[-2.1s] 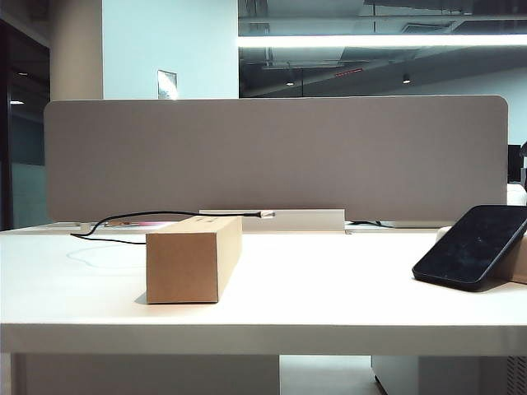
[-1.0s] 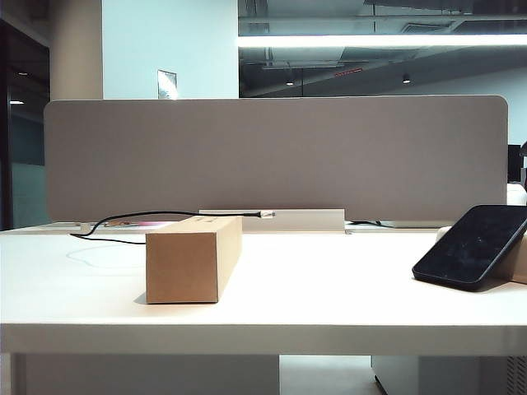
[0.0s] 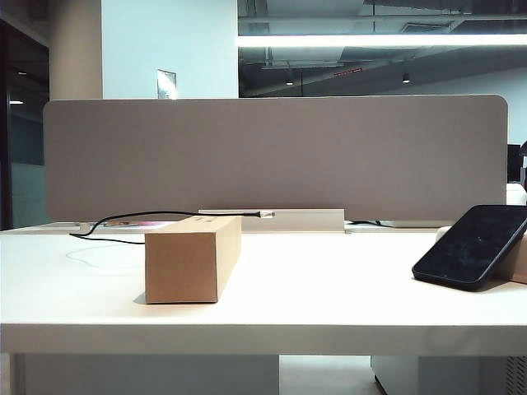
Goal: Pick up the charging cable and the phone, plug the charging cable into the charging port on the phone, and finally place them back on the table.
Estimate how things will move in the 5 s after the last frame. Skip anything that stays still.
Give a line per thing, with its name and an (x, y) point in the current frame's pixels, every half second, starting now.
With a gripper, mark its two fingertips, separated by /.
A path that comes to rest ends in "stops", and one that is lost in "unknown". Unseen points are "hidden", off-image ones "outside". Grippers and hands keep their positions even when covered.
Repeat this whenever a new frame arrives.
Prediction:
black smartphone: (473, 248) (473, 248) (473, 248) (473, 248) (473, 248) (473, 248) (473, 248) (471, 244) (465, 234) (458, 226) (456, 216)
robot's left gripper: outside outside (29, 63)/(33, 62) (50, 68)/(54, 67) (99, 76)/(103, 75) (183, 116)/(185, 116) (195, 145)/(199, 145) (219, 147)/(223, 148) (242, 169)/(255, 173) (259, 191)/(270, 201) (259, 188)/(270, 200)
robot's right gripper: outside outside (521, 219)/outside (487, 251)/outside (464, 246)/(519, 279) (461, 239)/(514, 272) (452, 252)/(503, 286) (455, 262)/(488, 286) (457, 258)/(461, 261) (445, 255)/(449, 258) (445, 237)/(448, 241)

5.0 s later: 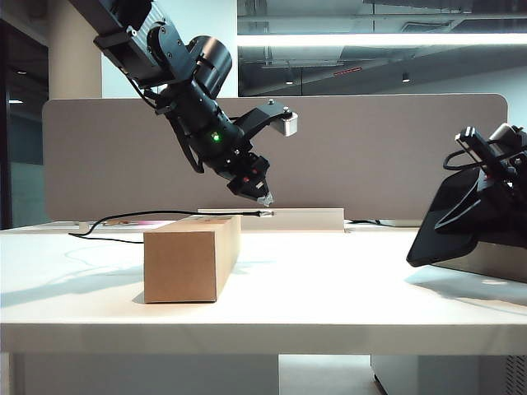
black charging cable: (161, 216) (161, 216) (161, 216) (163, 216) (171, 210) (172, 147) (189, 120) (216, 106) (233, 112) (243, 114) (247, 114)
black smartphone: (455, 216) (457, 218) (458, 219) (458, 220) (458, 217) (450, 87) hidden hidden hidden hidden hidden
robot's left gripper: (259, 189)/(270, 200) (256, 206)/(266, 219) (260, 214)/(264, 218) (260, 213)/(264, 219) (270, 194)/(272, 197) (283, 110)/(286, 110) (292, 20)/(293, 14) outside outside outside outside
robot's right gripper: (445, 237)/(448, 241) (445, 240)/(448, 243) (445, 241)/(448, 244) (445, 241)/(449, 244) (445, 240)/(448, 244) (442, 118)/(445, 121) outside outside outside stops

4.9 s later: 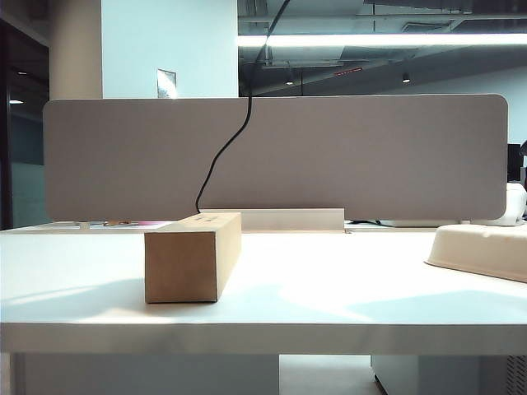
black charging cable: (248, 114) (245, 114) (243, 113) (243, 112) (249, 111) (246, 109) (303, 126) (307, 192) (305, 239) (303, 234) (301, 236)
black smartphone: hidden hidden hidden hidden hidden hidden (469, 10) (473, 115) (475, 210) (478, 244) (479, 249)
robot's left gripper: outside outside outside outside outside outside outside (263, 14)/(265, 9) (169, 47)/(172, 45) (127, 50)/(129, 48) (119, 27)/(122, 25)
robot's right gripper: outside outside outside outside outside outside outside (471, 138)/(474, 141) (471, 218)/(475, 222) (477, 254)/(482, 257) (471, 259)/(506, 282)

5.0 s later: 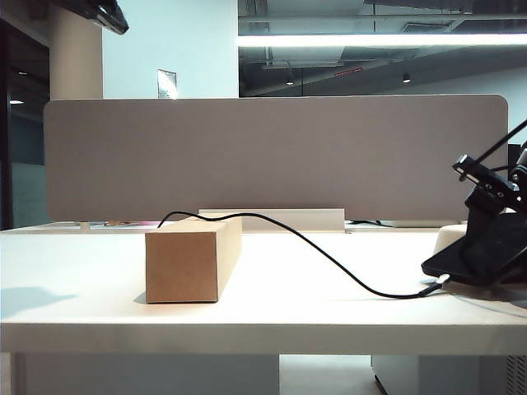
robot's left gripper: (118, 27)/(121, 26) (111, 19)/(114, 17) (106, 47)/(109, 45) (111, 40)/(114, 38) (103, 34)/(106, 32) outside outside outside outside outside outside
robot's right gripper: (470, 260)/(511, 287) (480, 260)/outside (503, 194)/outside outside outside outside outside stops

